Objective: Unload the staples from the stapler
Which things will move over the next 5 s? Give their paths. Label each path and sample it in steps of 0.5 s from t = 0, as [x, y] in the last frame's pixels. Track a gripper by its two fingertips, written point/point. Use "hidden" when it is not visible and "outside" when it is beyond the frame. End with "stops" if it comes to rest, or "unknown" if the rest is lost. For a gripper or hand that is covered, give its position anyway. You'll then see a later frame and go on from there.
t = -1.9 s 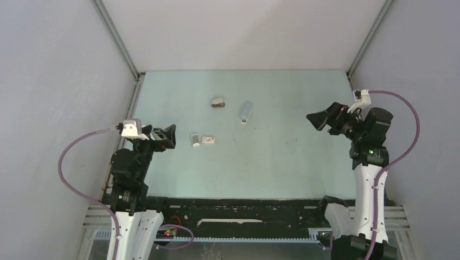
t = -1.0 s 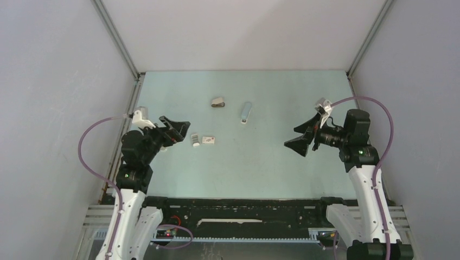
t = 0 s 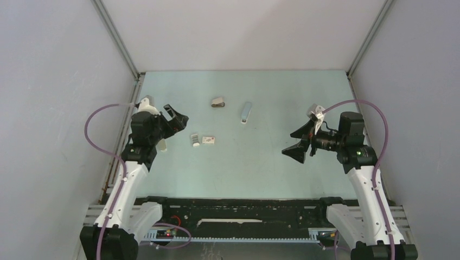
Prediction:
robot's left gripper: [172, 125]/[187, 118] [178, 135]/[191, 127] [182, 137]/[195, 130] [185, 137]/[199, 130] [182, 134]/[197, 127] [182, 137]/[197, 131] [183, 137]/[199, 133] [185, 136]/[201, 131] [182, 133]/[198, 128] [152, 133]/[167, 122] [150, 135]/[162, 125]

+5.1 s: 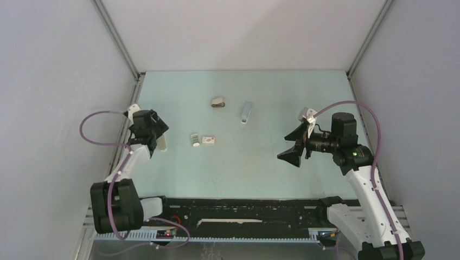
beige stapler: [162, 141] [162, 141] [163, 141] [164, 140] [167, 141] [173, 144] [187, 147] [211, 147] [237, 151] [252, 155] [253, 157]
robot's left gripper: [151, 134]/[162, 125] [156, 139]/[166, 132] [158, 140]/[167, 133] [161, 140]/[166, 136] [162, 139]/[167, 135] [169, 143]/[174, 140] [181, 143]/[187, 141] [211, 143]/[217, 144] [244, 150]/[248, 153] [254, 152]/[258, 156] [252, 152]/[259, 158]

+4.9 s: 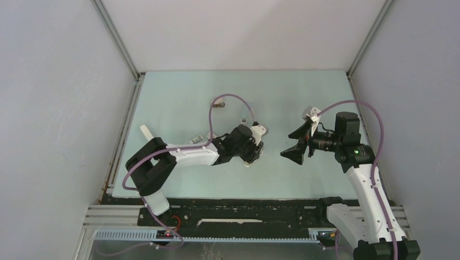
robot's left gripper: [254, 152]/[259, 157] [246, 151]/[256, 160] [218, 136]/[235, 148] [195, 146]/[213, 152] [193, 145]/[212, 150] stops
robot's right gripper: [281, 152]/[289, 136] [283, 152]/[290, 136] [282, 166]/[285, 145] [276, 170]/[272, 147] [272, 169]/[265, 148] [267, 168]/[261, 148] [261, 166]/[253, 149] [258, 160]/[252, 148] [257, 158]/[255, 154] [261, 156]/[260, 151] [263, 155]/[262, 150]

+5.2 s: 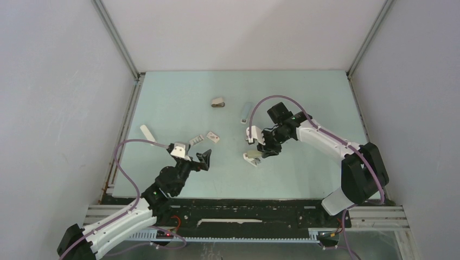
beige stapler: [254, 157] [254, 156] [254, 156] [254, 155] [254, 155] [255, 153] [255, 152] [256, 151] [257, 147] [259, 142] [259, 143]
robot's left gripper: [191, 145]/[210, 149] [191, 145]/[210, 149] [191, 145]/[210, 149] [191, 145]/[210, 149] [191, 145]/[210, 149] [211, 148]/[227, 158] [242, 148]/[249, 164] [248, 149]/[253, 164] [252, 152]/[253, 157] [251, 142]/[253, 147] [248, 146]/[250, 150]
robot's right gripper: [263, 155]/[262, 150] [264, 154]/[263, 149] [264, 154]/[263, 149] [264, 154]/[264, 149] [265, 153]/[264, 148] [265, 152]/[265, 148] [265, 151]/[265, 146] [264, 151]/[264, 146] [266, 150]/[265, 145] [271, 143]/[271, 138] [271, 146]/[271, 142]

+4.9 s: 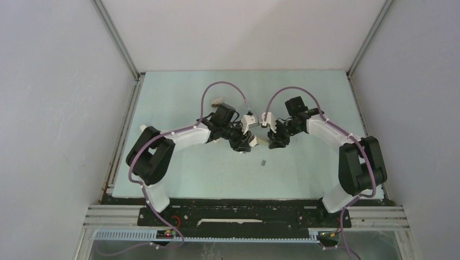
beige stapler: [259, 142] [258, 145] [263, 141] [268, 137] [285, 126] [300, 115] stops
robot's left gripper: [248, 145]/[250, 150] [251, 144]/[254, 150] [242, 140]/[249, 150] [204, 138]/[220, 148] [191, 139]/[209, 144] [188, 140]/[207, 144] stops
robot's right gripper: [271, 146]/[271, 141] [266, 148]/[266, 143] [267, 150]/[266, 146] [273, 142]/[274, 138] [294, 123]/[297, 120] [306, 120]/[310, 118] [306, 116]/[310, 114] [301, 117]/[305, 115] [296, 119]/[305, 114] [299, 114]/[312, 107] [284, 120]/[293, 111]

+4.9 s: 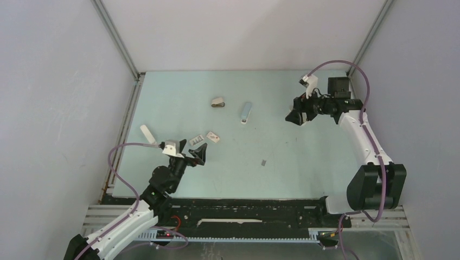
robot's right gripper: [286, 118]/[296, 110] [268, 125]/[275, 117] [267, 125]/[274, 117] [265, 126]/[272, 118] [262, 126]/[269, 118] [250, 127]/[258, 119] [243, 121]/[251, 114] [240, 118]/[251, 112] [237, 108]/[253, 108] [240, 110]/[254, 111] [241, 112]/[252, 113]

